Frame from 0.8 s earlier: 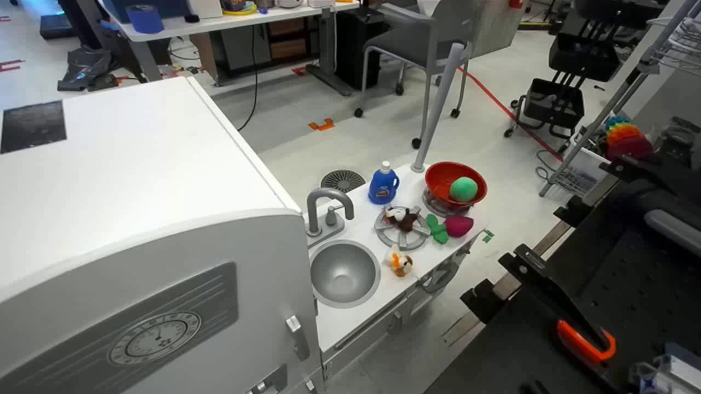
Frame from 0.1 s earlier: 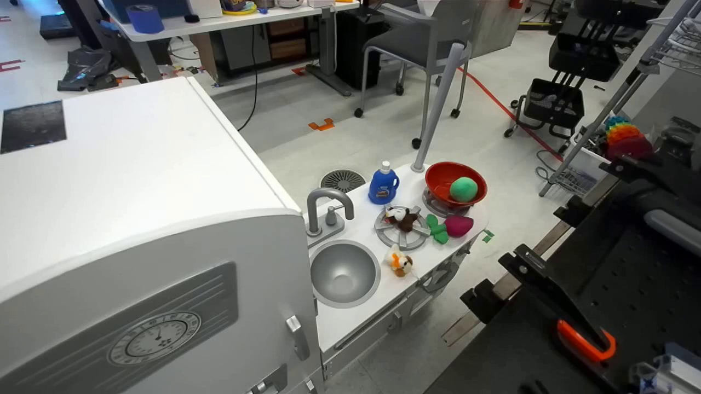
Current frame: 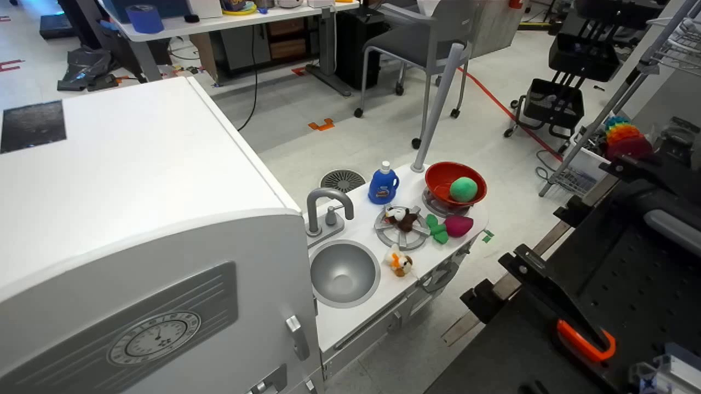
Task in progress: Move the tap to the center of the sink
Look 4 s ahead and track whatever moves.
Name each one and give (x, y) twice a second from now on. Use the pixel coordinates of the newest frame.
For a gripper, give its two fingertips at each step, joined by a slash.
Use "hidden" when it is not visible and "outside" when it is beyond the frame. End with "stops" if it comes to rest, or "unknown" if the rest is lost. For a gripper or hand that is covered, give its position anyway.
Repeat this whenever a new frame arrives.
black robot gripper: outside outside (480, 71)/(521, 47) (420, 157)/(449, 125) (392, 207)/(417, 180) (363, 224)/(385, 199) (356, 237)/(374, 209) (348, 252)/(358, 213) (362, 270)/(363, 230)

